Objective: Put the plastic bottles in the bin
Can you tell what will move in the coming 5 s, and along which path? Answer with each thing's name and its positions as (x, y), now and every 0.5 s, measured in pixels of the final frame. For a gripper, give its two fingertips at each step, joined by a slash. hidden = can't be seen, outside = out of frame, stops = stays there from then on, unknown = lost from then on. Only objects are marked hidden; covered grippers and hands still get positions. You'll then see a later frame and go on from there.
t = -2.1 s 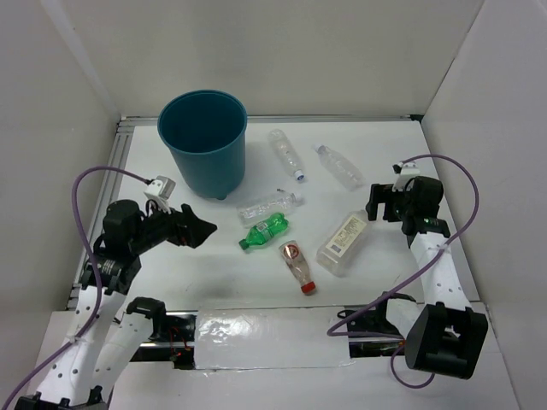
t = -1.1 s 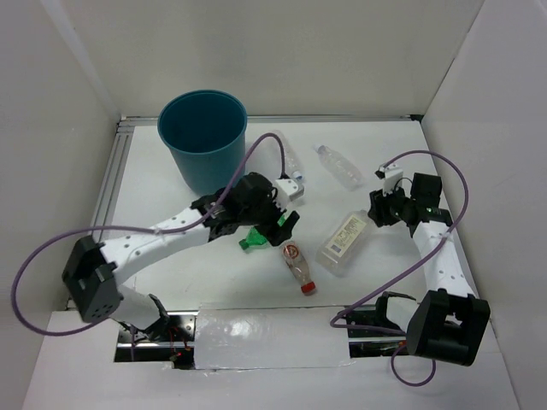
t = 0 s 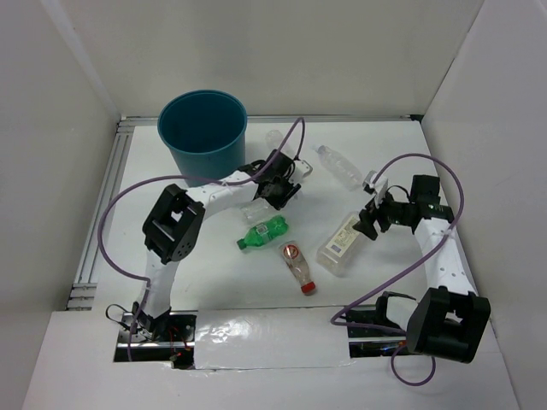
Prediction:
clear bottle with white cap: (271, 206) (273, 140) (209, 104) (202, 149) hidden hidden hidden hidden hidden hidden hidden
large square bottle with yellow label: (344, 242) (344, 242) (344, 242) (343, 241) (337, 240) (333, 242) (333, 243) (331, 238) (326, 229) (322, 223) (321, 221)
robot's left gripper: (276, 197)/(283, 205) (281, 104)/(293, 112) (200, 85)/(225, 88) (211, 98)/(242, 105) (228, 192)/(254, 206) (225, 214)/(252, 225) (230, 221)/(256, 233) (233, 222)/(258, 235) stops
robot's right gripper: (353, 226)/(365, 207) (354, 232)/(358, 205) (355, 237)/(355, 208) (352, 253)/(344, 226) (345, 249)/(330, 223) (346, 251)/(329, 226) (346, 257)/(330, 231) (339, 253)/(324, 228) (336, 247)/(321, 221) (333, 241)/(319, 215) (326, 233)/(313, 207)

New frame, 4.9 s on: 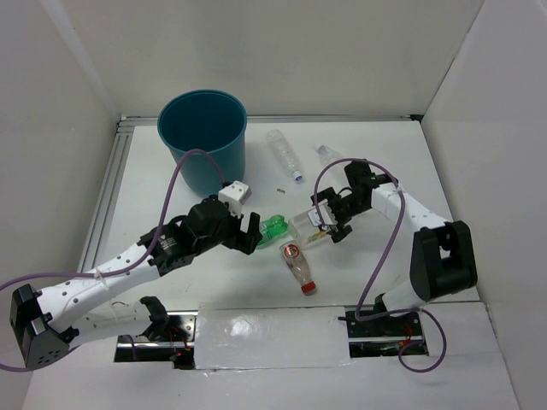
large square bottle with yellow label: (321, 222) (319, 217) (306, 172) (220, 96) (194, 113) (211, 82) (208, 116) (209, 137) stops
green bottle: (264, 231) (264, 231) (264, 231) (264, 231) (264, 231) (264, 231) (264, 231) (264, 231) (265, 226) (269, 213) (250, 151)
robot's left gripper: (236, 223)/(261, 236) (234, 225)/(260, 237) (230, 234)/(255, 246) (234, 239)/(259, 250) (236, 239)/(261, 251) (245, 237)/(268, 253) (241, 236)/(265, 251) (240, 237)/(263, 252) (248, 221)/(268, 238) (258, 224)/(269, 235) (241, 97)/(260, 104)
robot's right gripper: (326, 233)/(313, 207) (322, 229)/(309, 207) (307, 182)/(302, 156) (226, 109)/(229, 74) (191, 132)/(194, 100) (214, 92)/(227, 58) (196, 110)/(207, 78) (196, 105)/(211, 73) (326, 165)/(344, 147) (353, 166)/(375, 158) (364, 149)/(368, 148)

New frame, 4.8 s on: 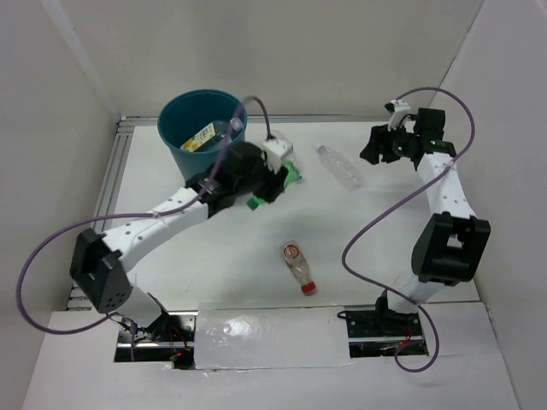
green bottle: (276, 184) (223, 118) hidden hidden (180, 128) (180, 128) (180, 128) (180, 127) (180, 127) (180, 127) hidden
curved clear bottle with blue-white cap: (340, 167) (340, 167) (340, 167) (324, 137) (294, 85) (231, 80) (186, 116) (177, 132) stops
small bottle with red cap: (297, 266) (297, 266) (297, 266) (297, 266) (297, 266) (297, 266) (297, 266) (297, 266) (298, 263) (297, 256) (233, 103)
robot's left gripper: (269, 177)/(282, 188) (211, 90)/(232, 93) (183, 104)/(214, 104) (223, 149)/(253, 161) (249, 251)/(272, 260) (253, 268)/(274, 278) (256, 269)/(277, 279) (275, 270)/(296, 280) (290, 261)/(316, 264) (291, 256)/(308, 258) (234, 99)/(255, 96)
robot's right gripper: (361, 154)/(375, 150) (356, 150)/(371, 146) (338, 148)/(358, 141) (332, 173)/(345, 167) (318, 128)/(327, 118) (209, 84)/(214, 63) (193, 118)/(203, 91) (263, 69)/(264, 68) (342, 147)/(354, 138) (365, 150)/(371, 146) (350, 160)/(368, 148)

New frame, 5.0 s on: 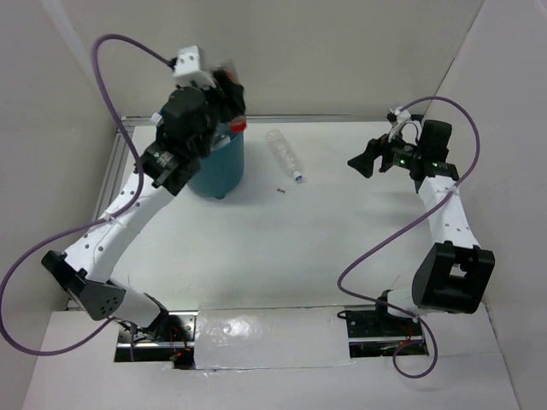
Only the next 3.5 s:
small bottle with red cap: (230, 95) (206, 117) stops
slim clear bottle with blue-white cap: (285, 155) (285, 155) (285, 155) (286, 155) (266, 83) (237, 66) (205, 101) (209, 105)
robot's left gripper: (223, 92)/(244, 88) (188, 108)/(216, 99) (197, 111)/(228, 107) (186, 187)/(214, 184) (208, 238)/(233, 236) (216, 244)/(240, 244) stops
robot's right gripper: (348, 161)/(366, 148) (319, 153)/(333, 144) (275, 140)/(295, 134) (275, 154)/(287, 148) (276, 89)/(290, 80) (207, 73)/(219, 60) (189, 101)/(208, 84) (204, 87)/(228, 69)

